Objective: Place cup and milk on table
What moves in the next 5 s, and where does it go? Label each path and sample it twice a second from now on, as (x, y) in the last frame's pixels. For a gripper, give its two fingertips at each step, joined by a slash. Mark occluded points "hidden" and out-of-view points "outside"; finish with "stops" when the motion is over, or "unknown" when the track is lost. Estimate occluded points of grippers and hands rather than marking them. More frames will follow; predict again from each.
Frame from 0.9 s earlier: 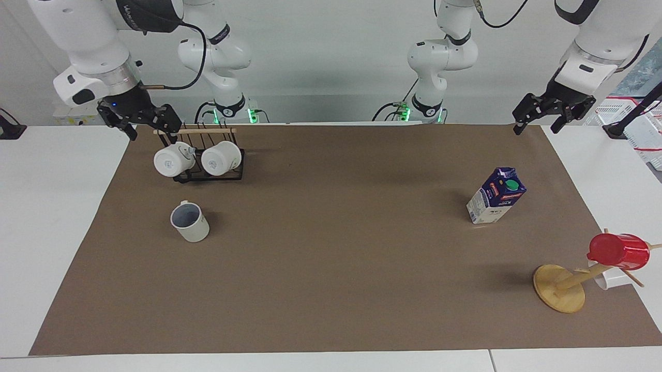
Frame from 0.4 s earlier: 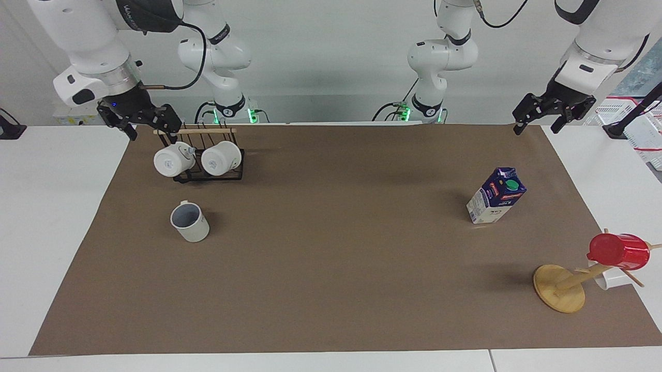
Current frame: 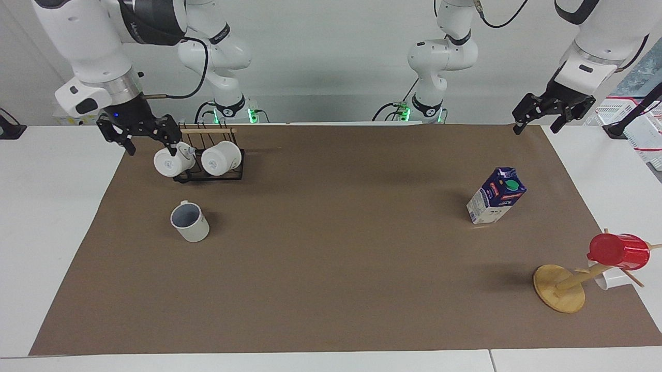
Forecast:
white mug: (189, 221) (189, 221) (189, 221) (189, 221) (189, 221) (190, 219) (216, 210) (286, 209) (313, 213) (325, 213) (323, 213)
blue and white milk carton: (495, 196) (495, 196) (495, 196) (495, 196) (495, 196) (496, 196) (500, 197) (509, 192) (510, 191) (464, 192) (422, 193)
robot's left gripper: (519, 132)/(554, 130) (520, 132)/(554, 130) (514, 158)/(547, 155) (500, 179)/(530, 176) (496, 188)/(525, 184) (500, 190)/(518, 187) (508, 190)/(520, 188) (517, 181)/(530, 179) (517, 179)/(531, 177) (467, 180)/(481, 178) (420, 181)/(434, 178)
robot's right gripper: (134, 155)/(173, 155) (132, 201)/(167, 195) (152, 221)/(184, 214) (160, 225)/(187, 220) (172, 226)/(182, 224) (174, 223)/(176, 223) (200, 215)/(202, 214) (272, 211)/(274, 211) (299, 214)/(300, 213) (312, 214)/(313, 214) (306, 216)/(315, 214)

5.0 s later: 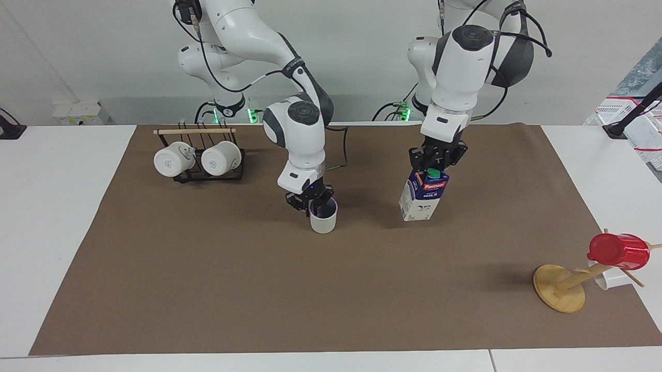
blue and white milk carton: (423, 192) (391, 206) (364, 209) stops
robot's left gripper: (421, 180)/(435, 178) (390, 194)/(403, 191) (360, 199)/(373, 196) (357, 199)/(371, 196) (349, 196)/(379, 191) (382, 177)/(413, 169) (443, 177)/(473, 169) (507, 147)/(541, 143) (525, 137)/(559, 133) stops
robot's right gripper: (307, 216)/(315, 214) (252, 204)/(285, 202) (188, 172)/(223, 178) (132, 152)/(168, 159) (121, 139)/(158, 146) (131, 137)/(168, 143) stops

